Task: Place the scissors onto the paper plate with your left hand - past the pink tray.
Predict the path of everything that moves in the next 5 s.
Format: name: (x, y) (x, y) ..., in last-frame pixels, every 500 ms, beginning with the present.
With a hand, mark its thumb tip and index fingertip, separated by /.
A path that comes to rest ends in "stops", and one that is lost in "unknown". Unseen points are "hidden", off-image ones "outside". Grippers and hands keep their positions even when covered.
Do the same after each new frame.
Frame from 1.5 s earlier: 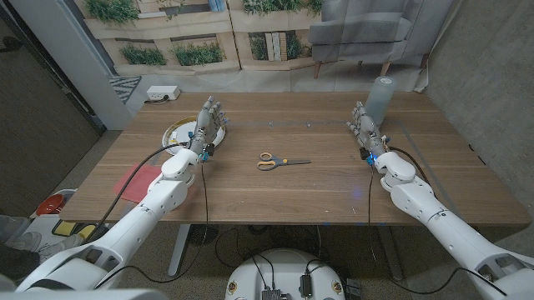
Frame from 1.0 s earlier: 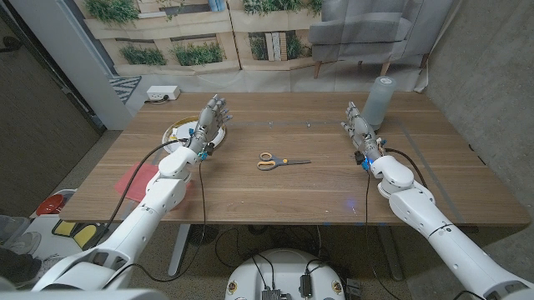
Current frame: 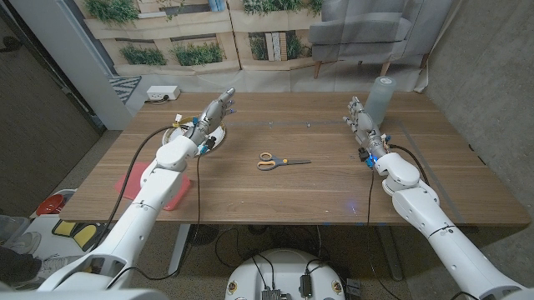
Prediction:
left robot hand: (234, 89)/(233, 93) (244, 92)/(243, 89) (254, 95)/(252, 86) (263, 98)/(262, 83) (269, 103)/(269, 85) (274, 111)/(277, 87) (278, 119)/(283, 91) (281, 126)/(288, 96) (283, 131)/(291, 103) (283, 136)/(292, 109) (283, 141)/(293, 116)
right robot hand: (355, 97)/(350, 104) (357, 96)/(352, 103) (359, 95)/(354, 102) (362, 95)/(356, 102) (364, 95)/(359, 103) (368, 96)/(362, 103) (370, 96)/(363, 103) (373, 97)/(366, 104) stops

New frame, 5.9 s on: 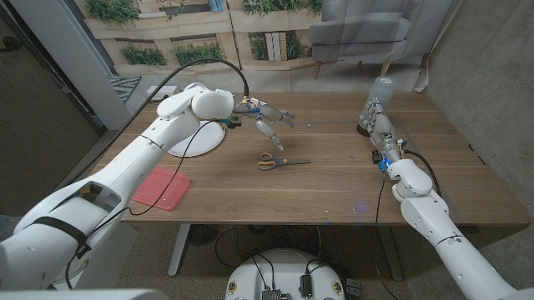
left robot hand: (282, 150)/(293, 127) (279, 153)/(290, 132) (276, 156)/(288, 136) (275, 158)/(286, 139) (274, 160)/(285, 141) (274, 161)/(285, 143) (276, 164)/(286, 147) (278, 167)/(288, 150) (279, 169)/(290, 154) stops

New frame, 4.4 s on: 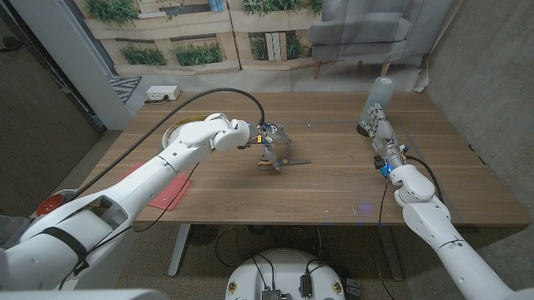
gray and orange scissors: (280, 162) (280, 162) (280, 162) (280, 162) (280, 162) (282, 163) (283, 165) (281, 165) (280, 163) (280, 155) (278, 148)
left robot hand: (279, 170)/(290, 155) (279, 170)/(290, 156) (279, 170)/(290, 157) (280, 171)/(290, 158) (282, 171)/(290, 158) (281, 168)/(289, 160) (280, 165)/(288, 162) (279, 165)/(286, 163) (278, 165)/(286, 162) (278, 159)/(286, 157) (277, 153)/(285, 151)

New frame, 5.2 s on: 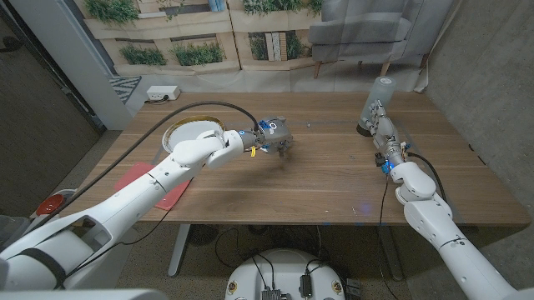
gray and orange scissors: (278, 145) (274, 140) (268, 137) (260, 134) (251, 130) (243, 127) (236, 124) (229, 122) (220, 121) (211, 119) (204, 118)
left robot hand: (277, 151)/(285, 149) (273, 147)/(281, 145) (267, 143)/(275, 141) (259, 139)/(267, 137) (250, 135)/(258, 133) (243, 132)/(250, 130) (236, 129)/(244, 127) (229, 127)/(236, 125) (221, 126)/(228, 123) (213, 124)/(220, 122) (206, 122)/(214, 120)
right robot hand: (378, 100)/(371, 107) (375, 98)/(368, 105) (371, 96)/(364, 103) (367, 94)/(360, 101) (364, 92)/(357, 99) (362, 90)/(356, 98) (361, 90)/(355, 97) stops

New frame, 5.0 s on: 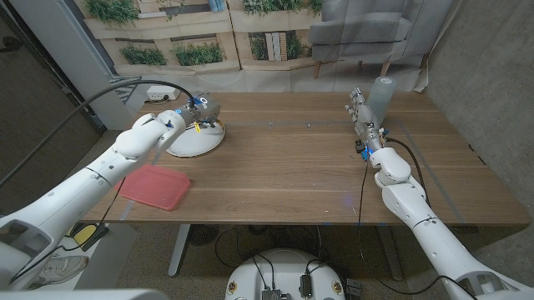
gray and orange scissors: (204, 118) (196, 118) (190, 118) (187, 119) (188, 122) (189, 127) (190, 134) (190, 137) stops
left robot hand: (206, 122)/(214, 120) (199, 122)/(206, 119) (193, 122)/(199, 119) (189, 123)/(197, 120) (190, 126)/(197, 123) (191, 131)/(199, 127) (192, 135)/(199, 131) (192, 136)/(200, 131) (192, 135)/(200, 128) (193, 135)/(200, 125) (196, 132)/(202, 119)

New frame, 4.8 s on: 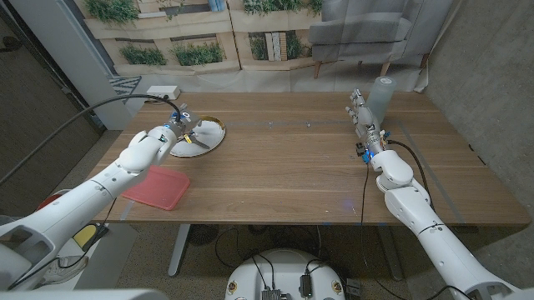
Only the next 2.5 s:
left robot hand: (194, 133)/(201, 122) (199, 130)/(202, 114) (204, 126)/(204, 106) (212, 120)/(206, 97) (214, 111)/(204, 86) (214, 99)/(202, 79)

